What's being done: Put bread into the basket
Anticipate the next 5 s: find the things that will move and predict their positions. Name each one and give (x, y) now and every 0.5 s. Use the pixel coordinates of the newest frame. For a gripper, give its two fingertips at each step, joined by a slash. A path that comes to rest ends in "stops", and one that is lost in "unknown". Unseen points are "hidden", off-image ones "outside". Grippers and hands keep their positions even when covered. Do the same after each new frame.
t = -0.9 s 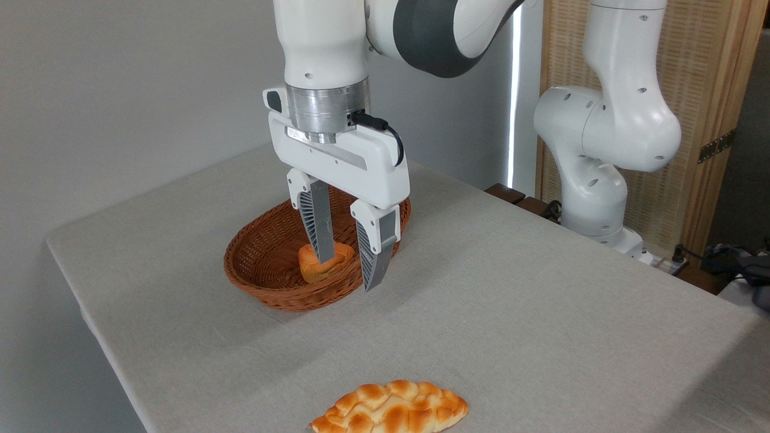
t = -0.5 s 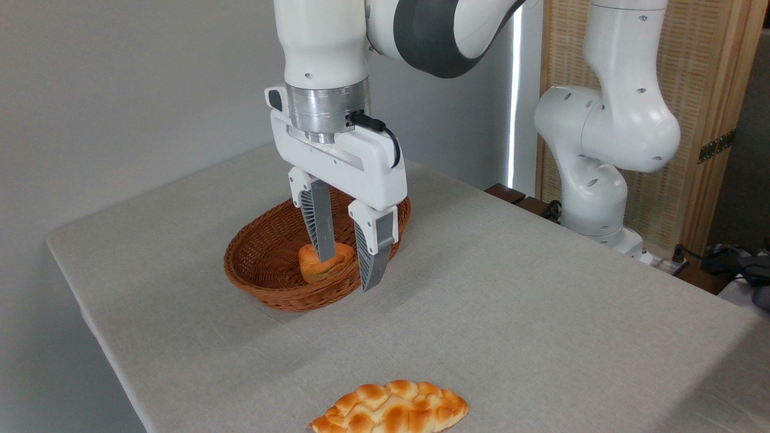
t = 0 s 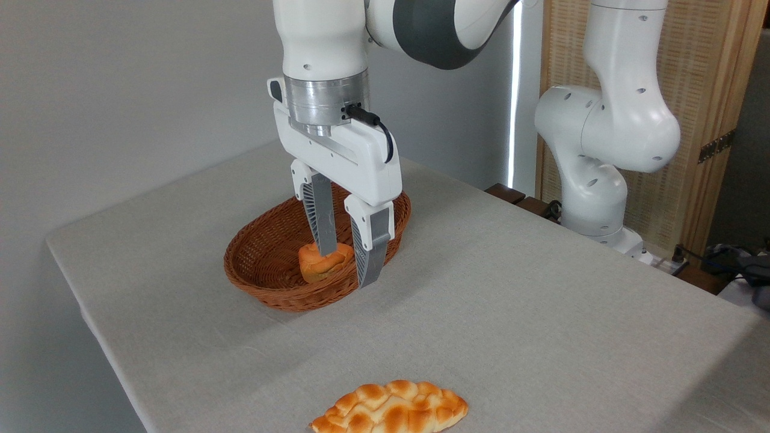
long braided bread loaf: (391, 411) (391, 411) (391, 411) (390, 412) (386, 404) (381, 400) (375, 402) (346, 376) (303, 307) (295, 265) (309, 251)
robot gripper: (326, 255)/(363, 286) (360, 292)/(395, 334) (396, 344)/(429, 393) (409, 382)/(438, 427) (406, 393)/(432, 432) (401, 393)/(422, 426) (396, 390)/(410, 414) (368, 360)/(379, 379) (323, 293)/(333, 309) (311, 253)/(319, 267) (322, 239)/(328, 252)

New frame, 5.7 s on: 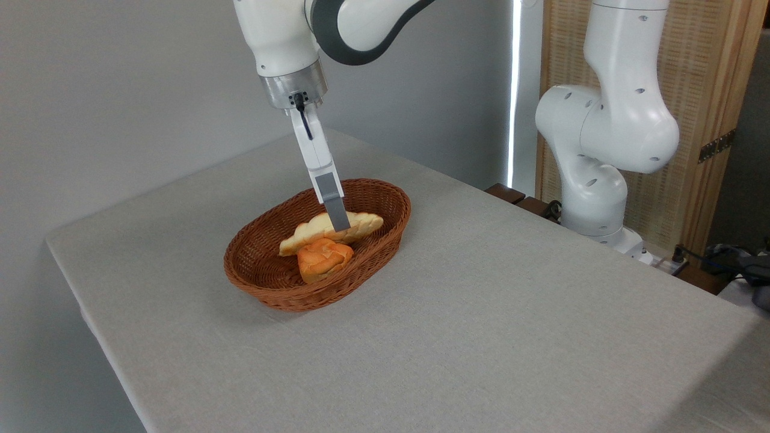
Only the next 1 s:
robot gripper: (337, 220)/(342, 231) (338, 234)/(358, 258) (338, 243)/(368, 274)

